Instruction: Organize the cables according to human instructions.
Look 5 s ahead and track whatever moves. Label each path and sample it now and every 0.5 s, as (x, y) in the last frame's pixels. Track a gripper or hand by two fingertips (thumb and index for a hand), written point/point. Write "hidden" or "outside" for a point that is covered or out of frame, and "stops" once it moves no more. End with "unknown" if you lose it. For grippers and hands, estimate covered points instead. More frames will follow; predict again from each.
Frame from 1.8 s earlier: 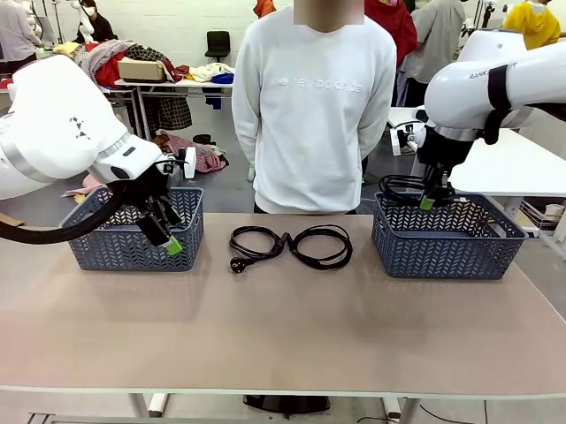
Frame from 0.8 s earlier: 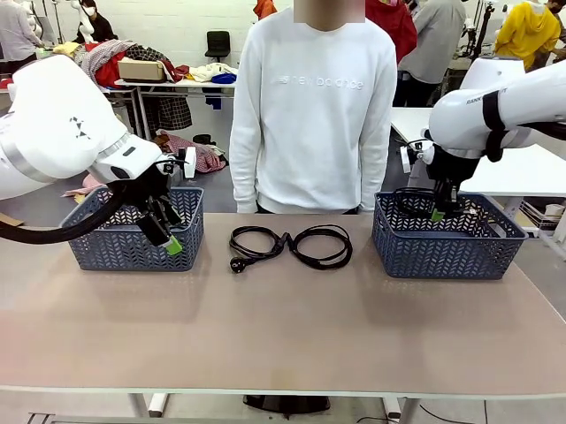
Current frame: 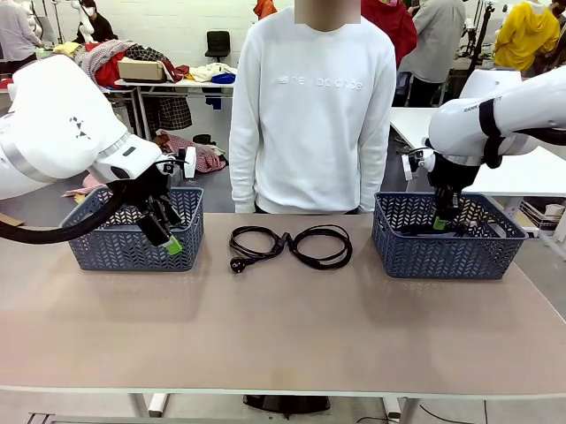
black cable bundle: (433, 233) (431, 246) stops
hand on the left: outside outside outside outside outside outside outside outside (242, 181)/(236, 190) (222, 178)/(216, 188) (197, 175)/(190, 187)
robot's right gripper: (436, 219)/(439, 230) (436, 207)/(440, 227) (437, 209)/(442, 229) (436, 209)/(441, 229) (433, 206)/(433, 226) (423, 215)/(416, 234) (405, 229)/(393, 248) (406, 233)/(393, 253) stops

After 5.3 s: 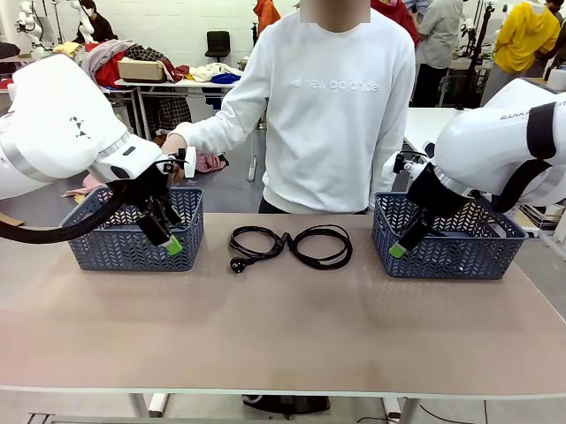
hand on the left: (182, 173)/(175, 185) (180, 175)/(171, 189) (178, 178)/(165, 193) (182, 181)/(169, 197) (186, 185)/(172, 200) (189, 187)/(175, 203) (189, 187)/(175, 203) (189, 188)/(175, 203) (190, 188)/(177, 203) stops
robot's left gripper: (177, 250)/(179, 222) (179, 250)/(181, 223) (222, 243)/(217, 219) (254, 237)/(247, 216) (262, 238)/(254, 218) (263, 238)/(255, 218) (265, 248)/(257, 227) (271, 259)/(262, 239) (277, 263)/(268, 244) stops

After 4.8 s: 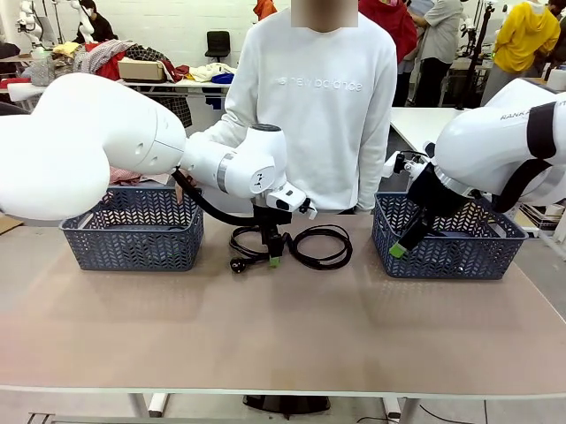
black power cord with plug: (256, 246) (256, 246) (257, 245) (258, 244) (257, 233) (258, 208) (236, 187) (206, 184) (198, 185) (185, 187) (150, 190)
hand on the left: (193, 189)/(180, 203) (194, 189)/(181, 204) (193, 189)/(180, 204) (192, 188)/(178, 205) outside (250, 189)/(242, 201) outside outside outside outside outside
robot's left gripper: (275, 264)/(268, 245) (276, 265)/(270, 247) (275, 262)/(271, 251) (273, 257)/(272, 255) (270, 244)/(268, 241) (272, 216)/(270, 213) (242, 195)/(242, 191) (199, 191)/(200, 188) (203, 194)/(205, 191) (197, 194)/(198, 190) (150, 198)/(152, 195)

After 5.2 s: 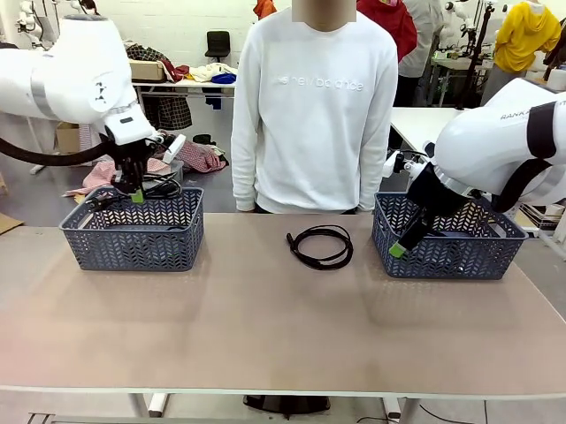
black power cord with plug: (139, 191) (145, 197) (152, 202) (151, 224) (149, 240) stops
robot's left gripper: (139, 201)/(141, 197) (142, 208)/(144, 204) (150, 211)/(153, 207) (148, 218)/(156, 205) (144, 217)/(158, 195) (141, 216)/(157, 196) (143, 217)/(157, 196) (146, 216)/(159, 196) (172, 222)/(177, 201) (192, 241)/(194, 218) (199, 246)/(198, 223)

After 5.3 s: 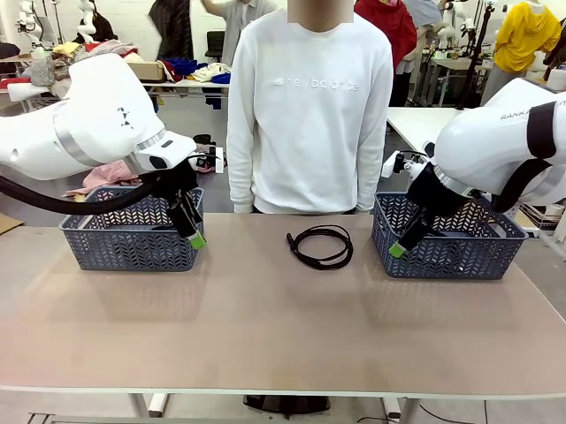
hand on the right: outside outside (364, 168)/(369, 181) (402, 178)/(414, 189) (400, 182)/(413, 194) (402, 184)/(417, 196) (411, 183)/(425, 197) (415, 183)/(429, 198) stops
robot's right gripper: (406, 233)/(393, 253) (406, 233)/(393, 253) (406, 233)/(393, 253) (406, 233)/(393, 253) (406, 233)/(393, 253) (402, 234)/(389, 254) (372, 222)/(351, 236) (343, 218)/(318, 229) (337, 219)/(313, 229) (337, 219)/(313, 229) (327, 231)/(301, 240)

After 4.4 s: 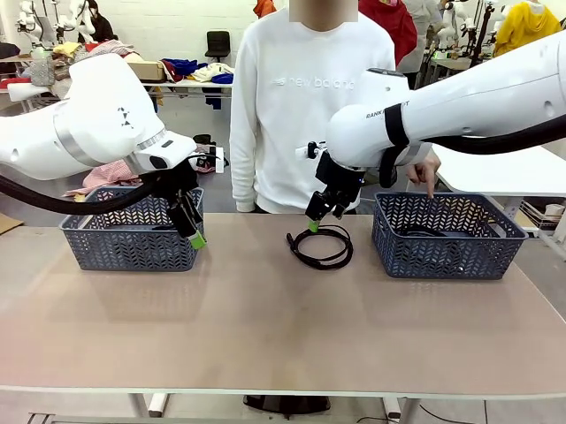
coiled black cable: (321, 247) (321, 247) (321, 247) (321, 247) (321, 247) (321, 247) (321, 247) (321, 247) (321, 247) (317, 245) (321, 221)
robot's right gripper: (337, 219)/(313, 229) (330, 229)/(304, 239) (316, 236)/(289, 246) (314, 240)/(288, 249) (311, 245)/(285, 254) (314, 248)/(288, 257) (313, 248)/(287, 258) (309, 252)/(291, 258) (302, 257)/(299, 258) (301, 256)/(298, 257) (300, 242)/(297, 243)

